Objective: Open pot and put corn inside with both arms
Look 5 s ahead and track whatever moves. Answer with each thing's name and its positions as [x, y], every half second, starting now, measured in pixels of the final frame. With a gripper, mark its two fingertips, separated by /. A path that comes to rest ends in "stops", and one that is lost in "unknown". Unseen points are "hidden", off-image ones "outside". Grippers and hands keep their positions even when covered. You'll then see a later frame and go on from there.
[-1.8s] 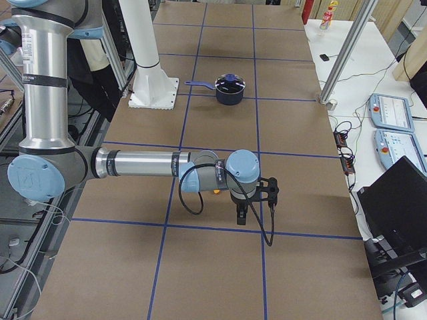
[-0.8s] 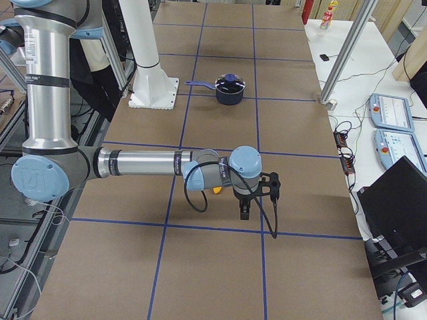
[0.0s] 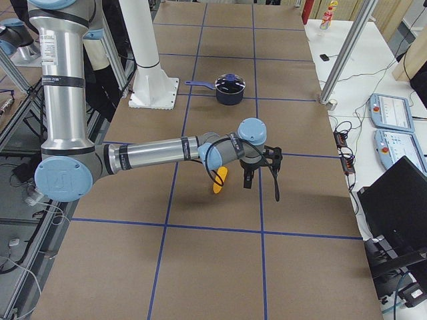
robot's left gripper: outside/[255, 4] [258, 11]/[257, 15] [256, 21]/[257, 26] [251, 30]/[253, 36] [246, 40]/[249, 47] [244, 49]/[247, 56] [241, 55]/[245, 63] [239, 58]/[243, 66] stops
robot's right gripper: [250, 164]/[248, 184] [238, 163]/[240, 183] [231, 163]/[240, 179] [224, 159]/[234, 173] [221, 162]/[231, 176] [219, 168]/[229, 181] [215, 170]/[225, 183] [213, 170]/[223, 183] [212, 172]/[223, 185] [214, 174]/[221, 183] [216, 174]/[221, 181]

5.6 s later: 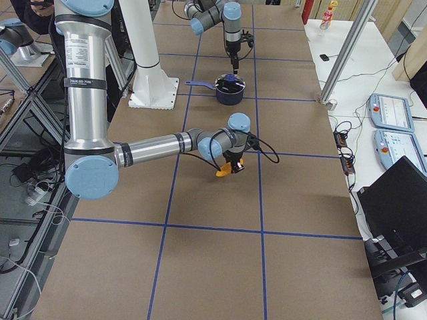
yellow corn cob: [230, 168] [234, 164] [236, 163] [237, 162] [238, 160] [239, 158] [241, 140] [243, 118] [245, 95] [239, 88] [233, 81]
glass pot lid with blue knob: [230, 83] [230, 83] [230, 83] [230, 83] [229, 80] [228, 78] [231, 70] [234, 59] [238, 49] hidden hidden
robot's left gripper: [233, 65]/[235, 74] [229, 71]/[230, 81] [229, 74]/[230, 84] [230, 77]/[231, 86] [229, 78]/[230, 85] [228, 75]/[229, 81] [230, 61]/[229, 67] [235, 51]/[234, 57] [239, 45]/[237, 50] [240, 38]/[237, 42] [240, 40]/[237, 44]
robot's right gripper: [228, 166]/[233, 172] [233, 162]/[237, 169] [235, 160]/[239, 167] [236, 160]/[240, 167] [236, 159]/[241, 166] [237, 157]/[242, 164] [246, 138]/[250, 145] [249, 111]/[252, 117] [245, 95]/[247, 101] [239, 84]/[239, 90] [233, 79]/[233, 85]

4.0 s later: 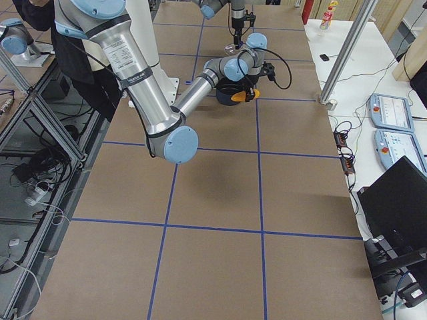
yellow corn cob: [245, 95] [239, 88] [234, 81] [231, 77] [231, 77] [231, 78] [232, 80] [232, 83] [228, 85] [229, 89] [230, 92]
robot's left gripper: [239, 45]/[237, 50] [240, 38]/[237, 42] [240, 40]/[237, 44] [238, 39]/[235, 43] [238, 39]/[235, 43] [238, 38]/[234, 43] [240, 33]/[236, 38] [241, 30]/[237, 34] stops
robot's right gripper: [245, 95]/[247, 102] [239, 84]/[240, 90] [233, 79]/[233, 85] [232, 77]/[232, 82] [232, 76]/[232, 82] [231, 78]/[232, 84] [233, 80]/[233, 85] [233, 84]/[234, 89] [229, 86]/[230, 90] [231, 82]/[233, 90] [248, 78]/[250, 89]

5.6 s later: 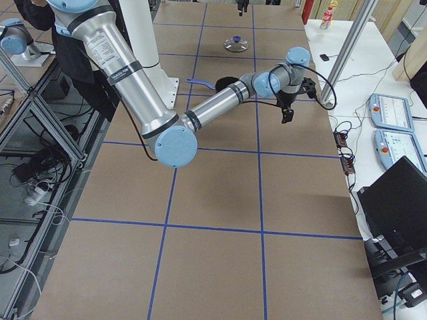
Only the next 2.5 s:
robot's left gripper: [245, 13]/[240, 17] [244, 6]/[239, 10] [242, 3]/[238, 7] [241, 0]/[236, 4] stops
robot's right gripper: [278, 107]/[283, 122] [276, 143]/[282, 161] [264, 173]/[269, 194] [255, 192]/[257, 215] [251, 196]/[253, 219] [250, 196]/[251, 219]

